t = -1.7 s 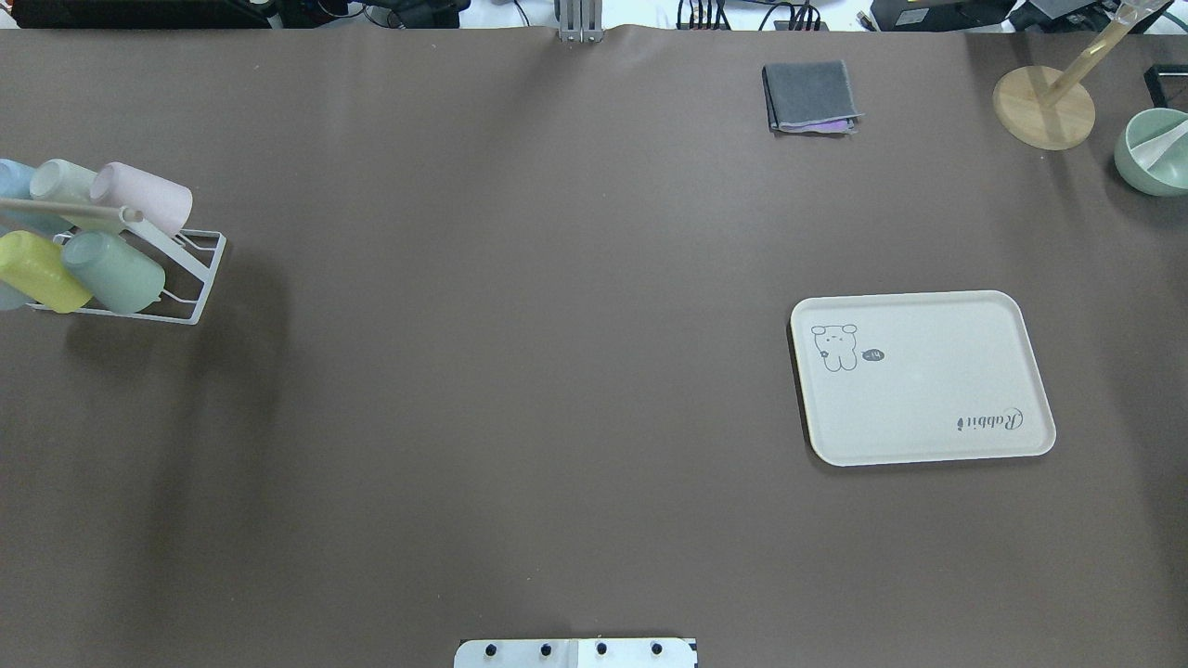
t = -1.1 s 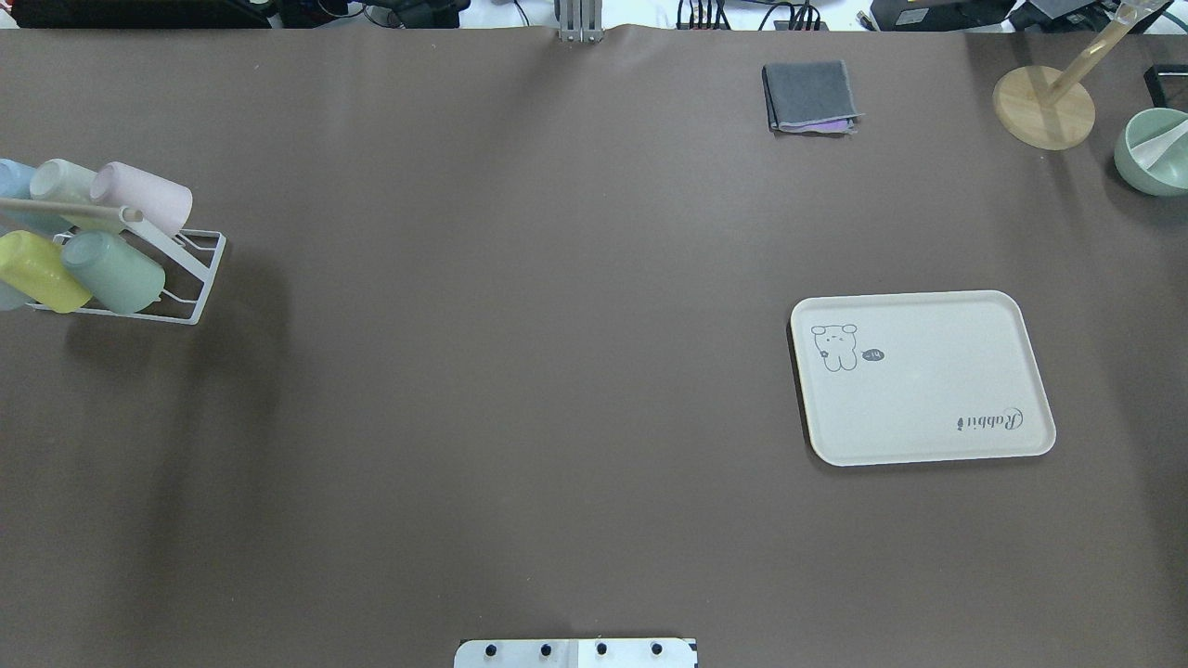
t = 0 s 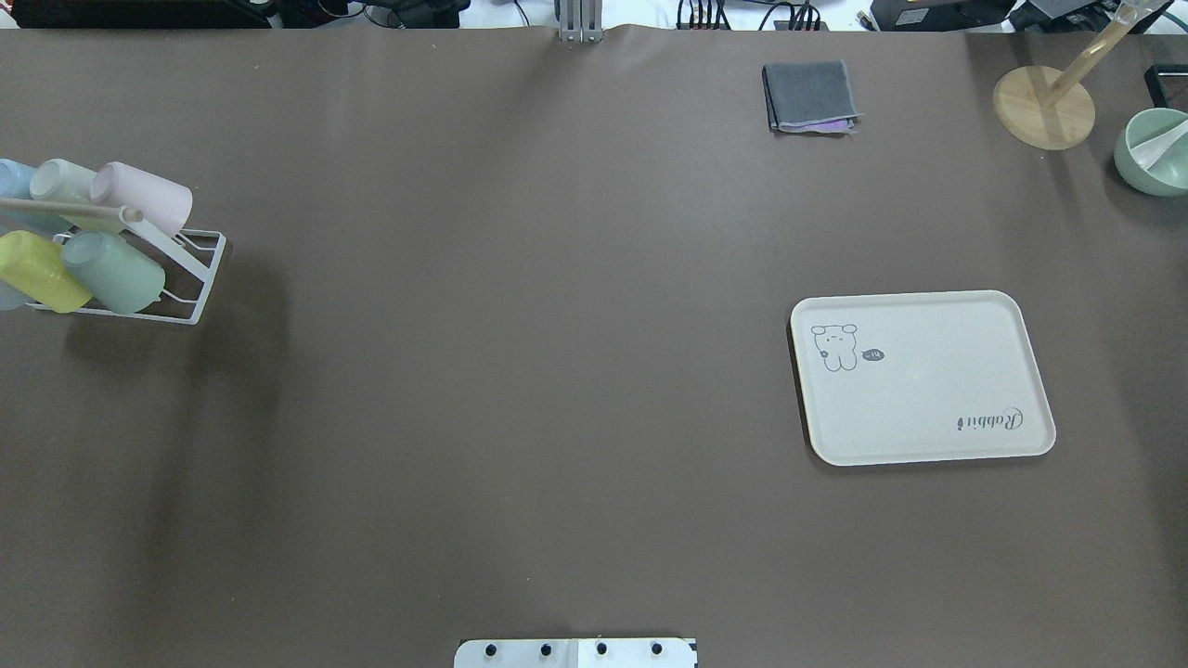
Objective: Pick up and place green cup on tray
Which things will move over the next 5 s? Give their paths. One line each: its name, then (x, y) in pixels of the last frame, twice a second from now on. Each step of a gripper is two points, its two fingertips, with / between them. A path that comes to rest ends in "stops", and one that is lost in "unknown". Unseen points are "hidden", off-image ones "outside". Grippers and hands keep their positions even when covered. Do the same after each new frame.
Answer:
robot's left gripper: outside outside outside outside outside/(18, 267) (54, 216)/(111, 284) (137, 248)/(174, 327) (125, 294)/(140, 374) (131, 295)/(111, 368) (145, 304)/(92, 360) (138, 322)/(74, 368)
robot's right gripper: outside outside outside outside (1100, 317)/(1157, 328) (998, 316)/(1052, 325) (989, 339)/(1034, 343) (1008, 356)/(1045, 359) (1017, 364)/(1043, 366) (1017, 369)/(1038, 370) (1021, 369)/(1030, 370)

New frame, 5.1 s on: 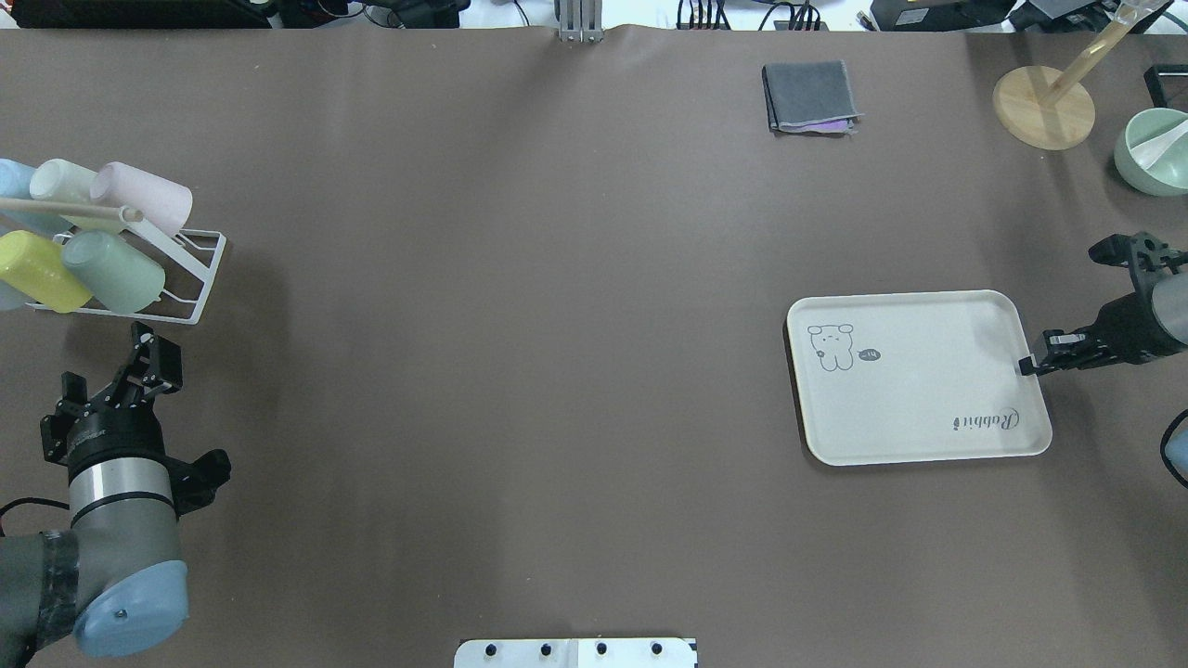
white rectangular tray: (919, 377) (916, 377) (914, 378) (912, 379) (859, 351) (774, 323) (655, 311) (599, 311) (587, 309) (575, 307) (567, 309)
robot's left gripper: (139, 326)/(75, 372) (140, 335)/(74, 379) (137, 332)/(69, 374) (137, 327)/(67, 365) (132, 321)/(60, 357) (134, 314)/(61, 349) (139, 302)/(67, 335) (131, 288)/(62, 321) (138, 268)/(71, 301) (136, 260)/(70, 293) (132, 253)/(68, 288)
robot's right gripper: (1021, 369)/(1029, 370) (1021, 371)/(1029, 371) (1019, 373)/(1025, 373) (1017, 376)/(1020, 376) (995, 368)/(997, 368) (888, 317)/(891, 317) (765, 305)/(768, 306) (700, 293)/(703, 293) (675, 282)/(678, 282) (676, 290)/(679, 290) (677, 298)/(681, 298)

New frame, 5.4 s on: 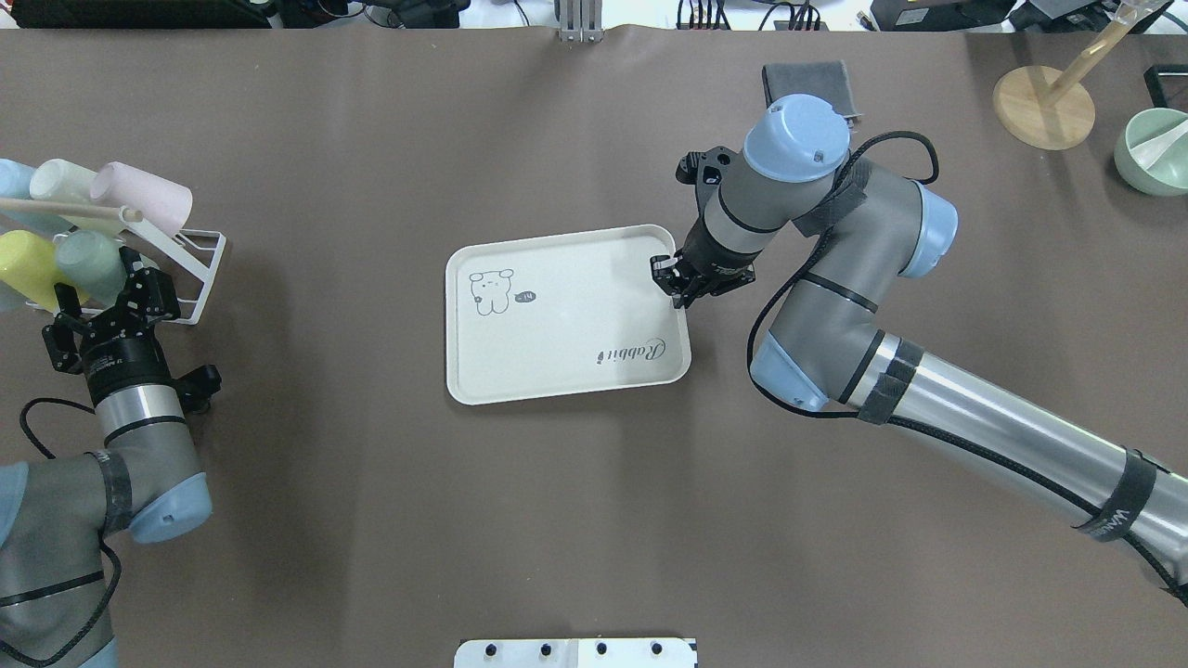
green cup: (93, 265) (86, 266) (89, 269) (111, 262) (108, 254) (102, 244) (92, 239) (86, 243) (80, 250) (68, 249) (54, 245)
robot's left gripper: (127, 249)/(64, 284) (119, 249)/(71, 275) (123, 251)/(75, 277) (148, 249)/(98, 272) (153, 246)/(103, 268) (138, 227)/(86, 250) (127, 220)/(75, 244) (123, 226)/(69, 249) (126, 239)/(70, 262) (112, 247)/(54, 269) (102, 238)/(45, 261)
robot's right gripper: (677, 303)/(681, 303) (687, 308)/(691, 308) (688, 309)/(691, 310) (688, 309)/(692, 310) (683, 300)/(721, 303) (733, 257)/(796, 267) (791, 212)/(857, 224) (1004, 193)/(1076, 186) outside outside outside

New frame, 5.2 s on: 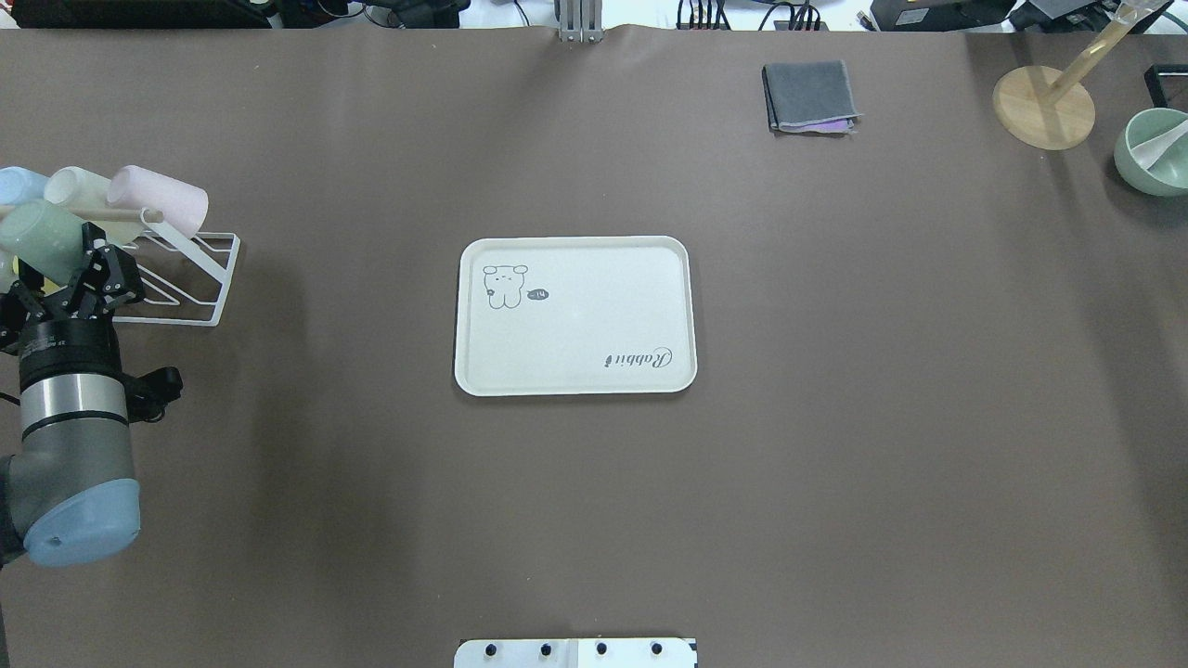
green cup: (48, 243) (62, 240) (77, 236) (97, 233) (136, 227) (175, 222) (236, 246) (313, 265) (410, 277) (511, 309) (581, 283)
robot's left gripper: (91, 227)/(33, 251) (64, 205)/(8, 232) (78, 197)/(35, 229) (116, 213)/(95, 249) (144, 203)/(144, 246) (175, 188)/(191, 239) (208, 202)/(242, 258) (279, 244)/(323, 296) (389, 244)/(434, 296) (491, 299)/(532, 344) (568, 279)/(608, 314)

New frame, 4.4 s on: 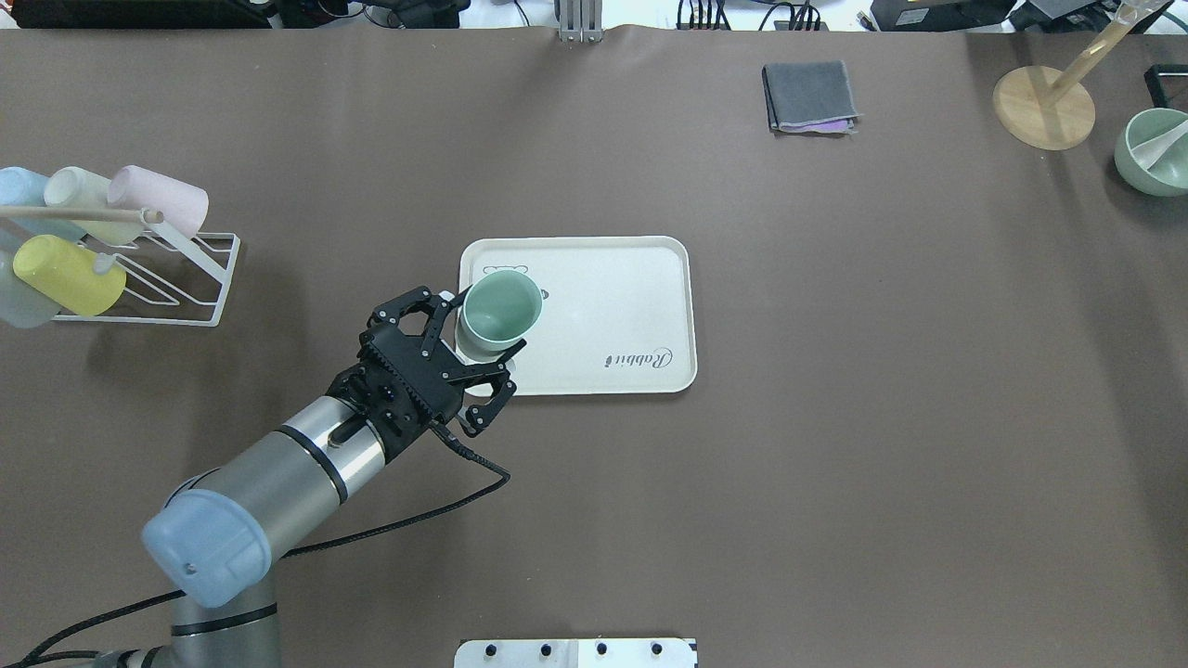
green cup: (498, 314) (568, 288) (612, 274) (600, 276) (580, 267) (573, 270) (567, 288) (558, 298) stops
robot's left gripper: (476, 288)/(518, 336) (558, 289)/(598, 325) (602, 262)/(640, 296) (585, 268)/(621, 301) (564, 252)/(598, 288) (556, 257)/(590, 293) (555, 273)/(588, 309) (530, 275)/(575, 325) (516, 265)/(562, 321) (492, 215)/(545, 275) (439, 176)/(500, 228)

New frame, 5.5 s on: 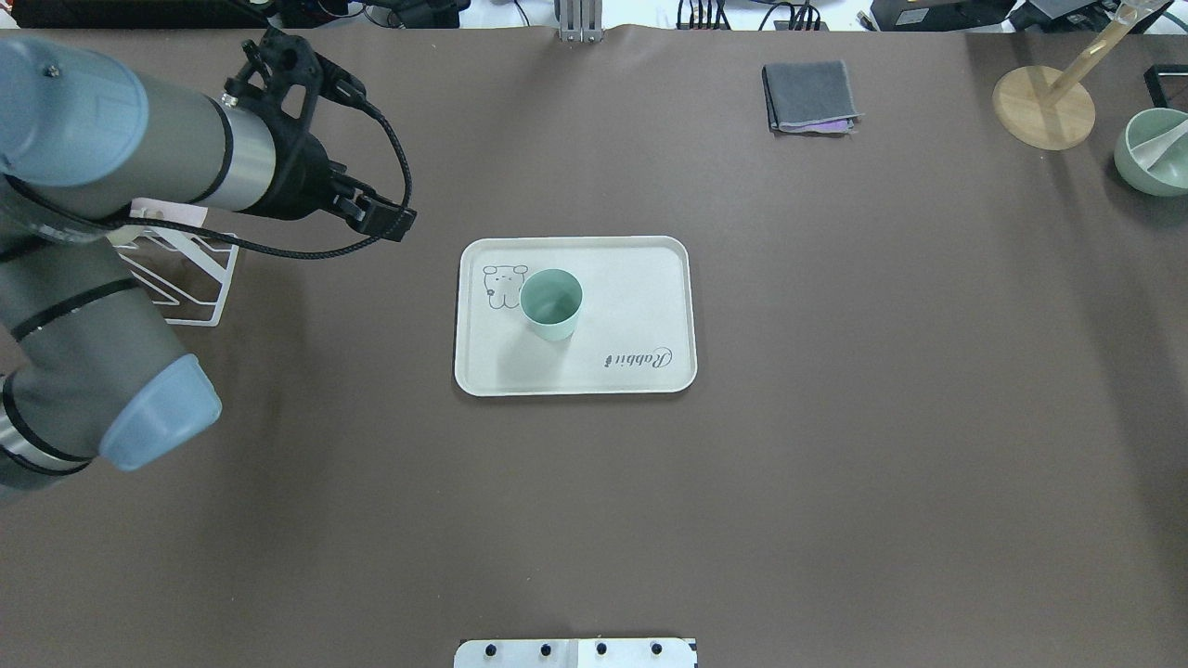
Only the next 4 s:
robot's left gripper: (344, 176)/(408, 218) (194, 108)/(268, 139) outside/(30, 133) outside outside outside outside outside outside

